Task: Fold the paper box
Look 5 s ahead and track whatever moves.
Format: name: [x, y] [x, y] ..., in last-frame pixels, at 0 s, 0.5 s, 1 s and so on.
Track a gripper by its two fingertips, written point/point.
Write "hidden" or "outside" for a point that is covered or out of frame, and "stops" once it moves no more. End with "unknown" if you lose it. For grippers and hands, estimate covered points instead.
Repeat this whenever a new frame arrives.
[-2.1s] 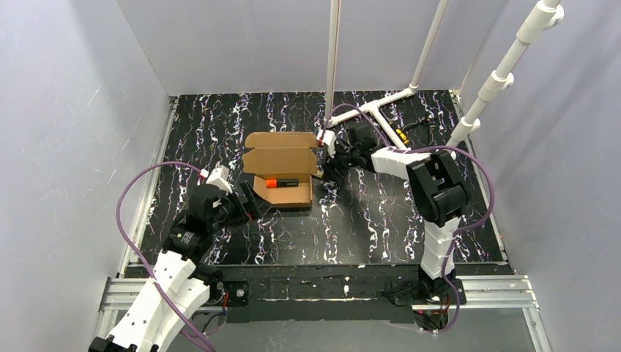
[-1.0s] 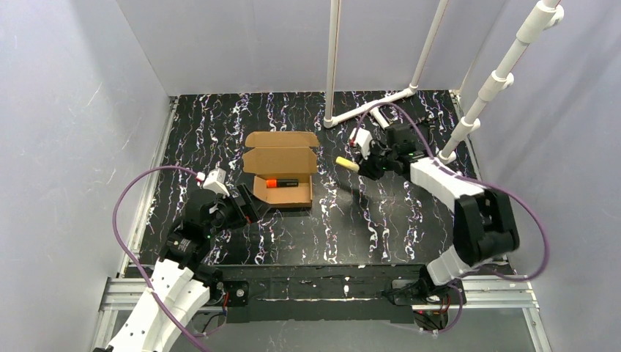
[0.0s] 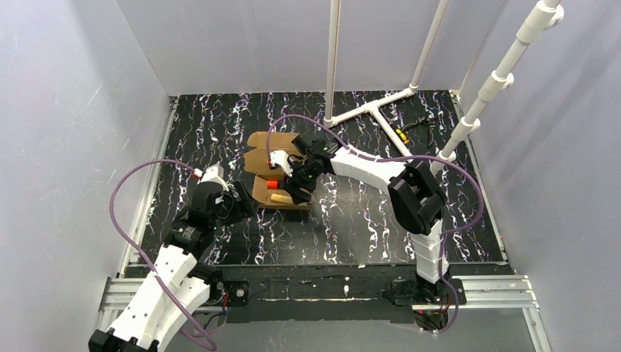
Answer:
brown cardboard box: [281, 172] [282, 172] [283, 172] [283, 172] [291, 177] [300, 183] [313, 184] stops
yellow stick: [287, 200] [288, 199] [288, 199] [288, 199] [295, 205] [303, 211] [314, 212] [317, 212] stops
orange and black marker: [283, 185] [283, 185] [283, 185] [283, 185] [290, 191] [297, 197] [308, 198] stops
robot's left gripper: [238, 208]/[257, 203] [244, 192]/[256, 192] [248, 184]/[261, 184] [252, 187]/[259, 187] [261, 192]/[261, 192] [272, 201]/[272, 201] [287, 199]/[287, 199] [283, 199]/[287, 200] [283, 199]/[283, 199] [285, 201]/[285, 201] [284, 204]/[289, 204]
robot's right gripper: [295, 203]/[298, 187] [320, 203]/[319, 180] [338, 210]/[337, 185] [338, 211]/[338, 187] [339, 212]/[339, 188] [343, 203]/[349, 182] [350, 204]/[355, 182] [351, 207]/[355, 184] [343, 208]/[347, 188] [317, 197]/[318, 197] [299, 203]/[299, 203]

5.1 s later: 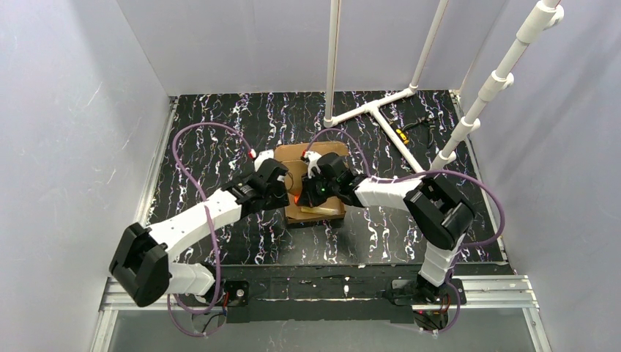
white pipe frame: [412, 92] [412, 92] [412, 92] [412, 92] [412, 92] [412, 92] [416, 93] [430, 98] stops
robot's left gripper: [279, 200]/[286, 199] [276, 211]/[276, 211] [284, 208]/[284, 208] [273, 206]/[277, 205] [260, 202]/[283, 199] [267, 204]/[289, 207] [269, 202]/[290, 206] [272, 202]/[292, 206] [272, 202]/[292, 207] [276, 202]/[294, 203] [277, 197]/[297, 193]
robot's right gripper: [298, 203]/[298, 203] [291, 206]/[291, 206] [287, 205]/[287, 205] [294, 208]/[294, 208] [341, 208]/[339, 203] [397, 218]/[399, 211] [415, 214]/[419, 208] [424, 214]/[429, 209] [414, 210]/[418, 203] [408, 202]/[411, 188] [393, 209]/[394, 185]

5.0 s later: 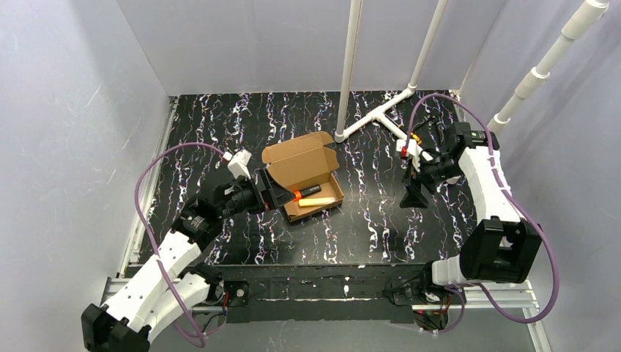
robot's left gripper: [276, 198]/[294, 195] [282, 193]/[303, 189] [276, 202]/[289, 199] [281, 206]/[283, 206] [280, 196]/[283, 196] [276, 192]/[286, 193] [278, 194]/[279, 194] stops
robot's right gripper: [400, 205]/[403, 182] [376, 209]/[375, 187] [361, 206]/[364, 184] [362, 206]/[364, 184] [361, 208]/[363, 186] [360, 211]/[361, 190] [359, 212]/[361, 191] stops

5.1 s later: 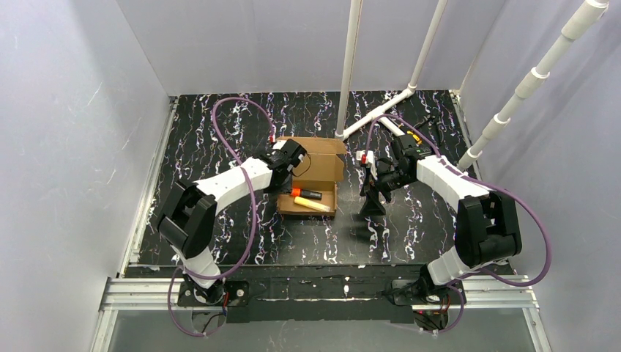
robot's left gripper: [273, 190]/[280, 191] [278, 195]/[281, 195] [264, 187]/[291, 188] [260, 205]/[283, 204] [267, 208]/[287, 207] [264, 211]/[279, 207] [269, 202]/[276, 202] [274, 197]/[279, 197] [274, 193]/[278, 193] [274, 196]/[278, 196] [259, 185]/[277, 183]
robot's right gripper: [359, 215]/[361, 196] [360, 216]/[361, 196] [370, 223]/[369, 201] [377, 217]/[378, 193] [378, 217]/[380, 194] [363, 210]/[365, 189] [341, 199]/[342, 196] [338, 202]/[339, 201] [334, 199]/[334, 198] [334, 200]/[335, 198] [332, 181]/[335, 161]

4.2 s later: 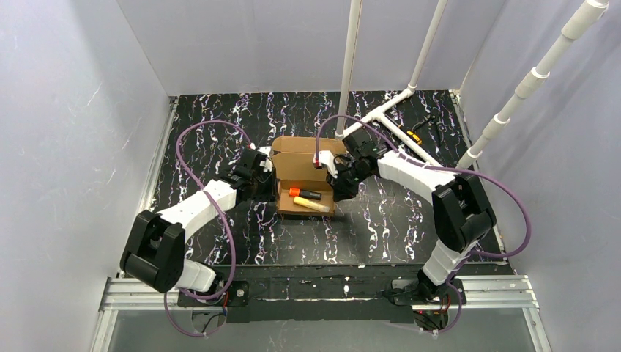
brown cardboard box: [308, 177] [308, 177] [308, 177] [308, 177] [313, 180] [320, 183] [327, 186] [329, 186] stops
yellow stick: [311, 204] [311, 204] [311, 204] [311, 204] [317, 206] [324, 209] [330, 211] stops
orange and black marker: [306, 193] [306, 193] [306, 193] [306, 193] [311, 196] [316, 199] [322, 202] [325, 201] [327, 199] stops
robot's left gripper: [274, 196]/[278, 196] [260, 185]/[278, 184] [264, 171]/[280, 166] [276, 167]/[281, 166] [282, 172]/[282, 172] [295, 176]/[295, 176] [298, 176]/[298, 176] [299, 175]/[299, 175] [300, 174]/[300, 174] [305, 167]/[305, 167] [305, 168]/[305, 168]
robot's right gripper: [334, 201]/[335, 199] [332, 182]/[335, 162] [342, 182]/[352, 168] [342, 179]/[350, 164] [352, 176]/[361, 160] [358, 178]/[369, 165] [359, 176]/[365, 171] [363, 175]/[367, 172] [365, 180]/[374, 172] [363, 159]/[369, 134] [346, 160]/[350, 139]

